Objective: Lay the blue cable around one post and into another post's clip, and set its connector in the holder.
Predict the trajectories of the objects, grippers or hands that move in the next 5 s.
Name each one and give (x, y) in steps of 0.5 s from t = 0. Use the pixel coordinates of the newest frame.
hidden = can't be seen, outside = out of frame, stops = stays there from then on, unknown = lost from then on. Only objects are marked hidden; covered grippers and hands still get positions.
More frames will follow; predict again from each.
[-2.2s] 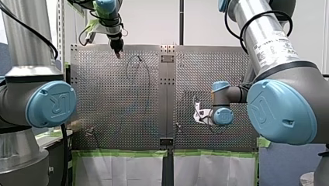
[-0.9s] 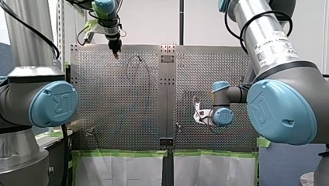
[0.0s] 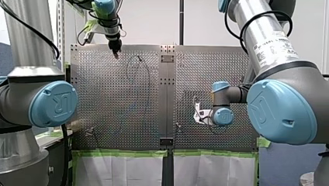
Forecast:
robot's left gripper: (118, 51) (118, 51) (124, 58) (132, 73) (140, 95) (144, 121) (153, 135) (167, 119) (168, 116) (169, 117) (175, 111)
robot's right gripper: (211, 117) (211, 117) (211, 118) (211, 118) (211, 112) (209, 105) stops

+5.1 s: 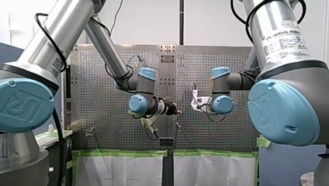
robot's left gripper: (175, 110) (176, 116) (179, 114) (177, 116) (175, 122) (173, 120) (170, 120) (170, 126) (169, 138) (166, 140) (165, 133)
robot's right gripper: (208, 104) (208, 103) (208, 103) (207, 103) (207, 104) (208, 104) (210, 110) (212, 119) (212, 131) (216, 130) (220, 129)

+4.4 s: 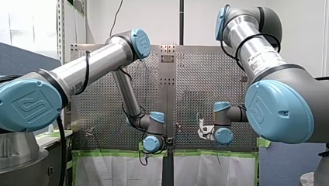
thin blue cable: (142, 98) (142, 98) (142, 98) (143, 99) (145, 102) (147, 104) (147, 105) (148, 106) (149, 107) stops
robot's left gripper: (167, 140) (164, 134) (166, 130) (167, 133) (170, 131) (169, 133) (169, 134) (170, 129) (170, 128) (169, 129) (170, 131)
robot's right gripper: (216, 131) (219, 129) (222, 129) (224, 128) stops

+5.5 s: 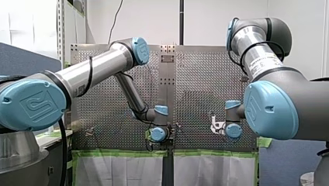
robot's left gripper: (170, 129) (171, 131) (169, 131) (172, 132) (173, 129) (175, 132) (179, 124) stops

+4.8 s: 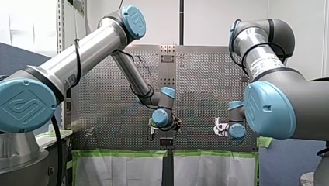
robot's left gripper: (178, 125) (178, 126) (178, 126) (177, 126) (177, 126) (174, 122) (166, 116) (149, 115) (144, 94) (130, 85) (129, 71)

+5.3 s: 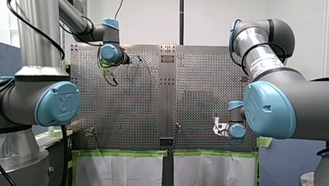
thin blue cable: (153, 109) (153, 109) (153, 109) (153, 109) (153, 109) (153, 109) (153, 109) (154, 109) (156, 107) (158, 104) (160, 102)
robot's left gripper: (127, 59) (127, 50) (129, 60) (132, 62) (129, 62) (130, 67) (128, 63) (127, 64) stops
robot's right gripper: (230, 129) (230, 129) (230, 129) (230, 129) (230, 129) (230, 129) (230, 129) (233, 129) (238, 120) (238, 107) (237, 85)

